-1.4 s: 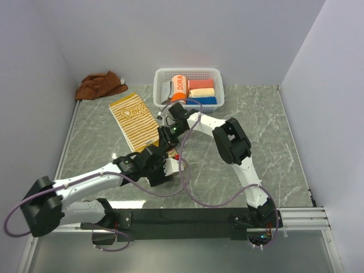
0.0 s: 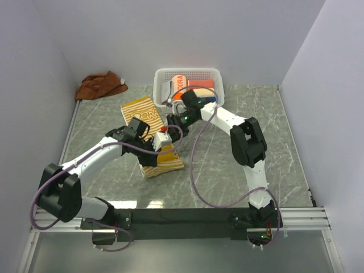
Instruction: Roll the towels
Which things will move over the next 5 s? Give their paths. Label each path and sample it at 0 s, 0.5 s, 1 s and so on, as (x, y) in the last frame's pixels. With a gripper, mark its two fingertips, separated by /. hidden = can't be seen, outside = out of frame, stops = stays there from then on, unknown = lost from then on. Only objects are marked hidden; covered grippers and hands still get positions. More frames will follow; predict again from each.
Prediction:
yellow striped towel: (152, 137) (151, 136) (150, 134) (149, 134) (147, 135) (147, 135) (146, 135) (145, 135) (144, 136) (143, 137) (141, 137)
robot's left gripper: (157, 165)/(157, 165) (151, 153)/(151, 153) (151, 152)/(151, 152) (137, 151)/(140, 154) (140, 153)/(146, 168) (146, 163)/(148, 172) (146, 165)/(146, 166) (146, 164)/(146, 164) (146, 168)/(146, 168) (145, 168)/(146, 168) (138, 166)/(139, 166)
robot's right gripper: (166, 143)/(170, 143) (175, 138)/(178, 139) (166, 146)/(169, 147) (163, 153)/(167, 154) (160, 156)/(164, 156) (160, 157)/(163, 157) (172, 145)/(178, 146) (187, 151)/(192, 143) (161, 169)/(160, 156) (154, 169)/(152, 158) (150, 165)/(150, 165)

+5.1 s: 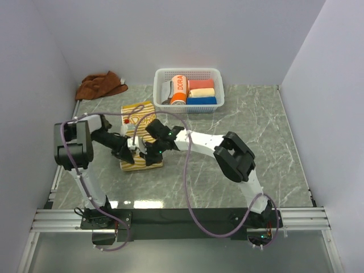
yellow striped towel: (140, 136) (141, 137) (141, 137) (142, 137) (143, 138) (143, 139) (142, 141) (140, 144) (138, 148) stops
robot's left gripper: (132, 162)/(134, 162) (106, 152)/(111, 154) (124, 160)/(129, 175) (138, 160)/(138, 176) (139, 166)/(139, 167) (139, 171)/(139, 171) (141, 169)/(141, 169) (141, 167)/(141, 168) (140, 176)/(140, 176) (139, 175)/(139, 175) (132, 160)/(133, 163)
robot's right gripper: (148, 165)/(148, 165) (150, 165)/(150, 165) (150, 165)/(150, 165) (150, 166)/(150, 166) (151, 165)/(152, 165) (172, 139)/(177, 138) (182, 147)/(187, 140) (159, 172)/(157, 159) (153, 178)/(148, 166) (150, 175)/(148, 170) (148, 172)/(148, 172)

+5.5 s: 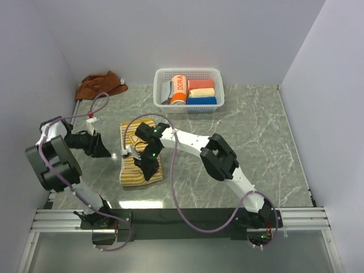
yellow striped towel: (140, 152) (143, 153) (145, 153) (145, 153) (146, 153) (145, 153) (145, 152) (145, 152) (146, 157) (148, 162) (149, 163)
robot's left gripper: (108, 152)/(111, 154) (121, 167)/(124, 180) (139, 167)/(139, 181) (140, 177)/(140, 177) (142, 174)/(142, 175) (143, 170)/(143, 171) (143, 170)/(143, 170) (141, 166)/(142, 167) (114, 143)/(117, 147) (122, 164)/(125, 176) (144, 171)/(142, 186)
robot's right gripper: (147, 180)/(147, 180) (148, 178)/(148, 178) (149, 176)/(149, 176) (150, 173)/(151, 173) (177, 135)/(181, 134) (174, 161)/(177, 146) (154, 178)/(151, 161) (152, 169)/(152, 168) (155, 180)/(154, 178) stops

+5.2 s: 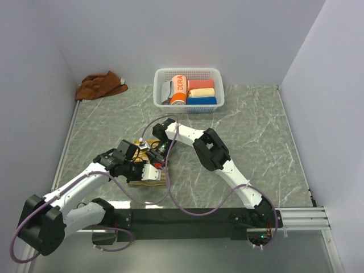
yellow striped towel: (149, 163) (151, 160) (151, 159) (151, 158) (152, 160) (154, 163) (152, 169) (153, 170) (155, 170) (154, 167) (154, 165)
robot's left gripper: (145, 176)/(144, 178) (147, 175)/(147, 175) (149, 166)/(149, 166) (149, 164)/(149, 164) (149, 163)/(149, 163) (129, 145)/(131, 147) (120, 149)/(125, 157) (146, 166)/(144, 183) (149, 174)/(149, 174) (150, 171)/(150, 171) (151, 161)/(151, 161)
robot's right gripper: (154, 179)/(155, 179) (166, 154)/(170, 152) (189, 149)/(194, 145) (160, 169)/(160, 151) (158, 168)/(157, 164) (162, 175)/(161, 172) (157, 178)/(158, 176) (156, 178)/(158, 178) (158, 176)/(160, 176) (175, 144)/(180, 140) (183, 145)/(188, 137)

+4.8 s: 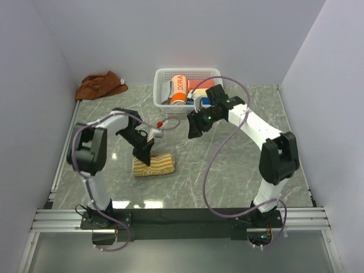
yellow striped towel: (154, 165) (154, 165) (153, 165) (152, 165) (152, 165) (152, 164) (152, 162) (154, 163) (154, 161) (161, 142) (174, 110)
robot's left gripper: (150, 164)/(150, 164) (151, 160)/(151, 160) (151, 160)/(151, 160) (142, 154)/(143, 154) (129, 153)/(132, 157) (131, 158)/(134, 160) (136, 160)/(136, 160) (138, 159)/(138, 159) (137, 157)/(138, 156) (121, 142)/(126, 144) (115, 126)/(122, 131)
robot's right gripper: (188, 138)/(194, 132) (166, 161)/(168, 146) (161, 171)/(160, 155) (158, 162)/(158, 161) (159, 165)/(159, 162) (159, 164)/(159, 161) (159, 167)/(160, 158) (162, 174)/(163, 157) (162, 165)/(163, 158) (165, 164)/(168, 157) (175, 138)/(180, 135)

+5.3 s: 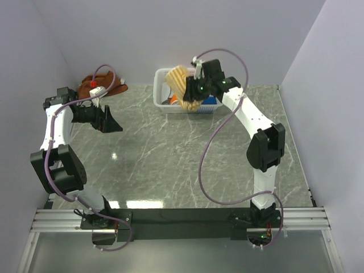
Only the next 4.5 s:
yellow striped towel: (183, 88) (206, 76) (215, 83) (212, 85) stops
robot's left gripper: (114, 123)/(123, 128) (115, 125)/(124, 130) (115, 127)/(124, 131) (115, 128)/(124, 132) (115, 128)/(124, 131) (112, 125)/(123, 128) (114, 103)/(128, 109) (123, 105)/(139, 109) (97, 88)/(114, 89) (97, 87)/(113, 90)
robot's right gripper: (183, 100)/(190, 98) (208, 87)/(216, 87) (213, 89)/(221, 90) (210, 94)/(217, 95) (204, 92)/(218, 95) (209, 81)/(225, 84) (220, 86)/(239, 84) (224, 135)/(241, 132) (228, 135)/(245, 131) (228, 127)/(244, 122)

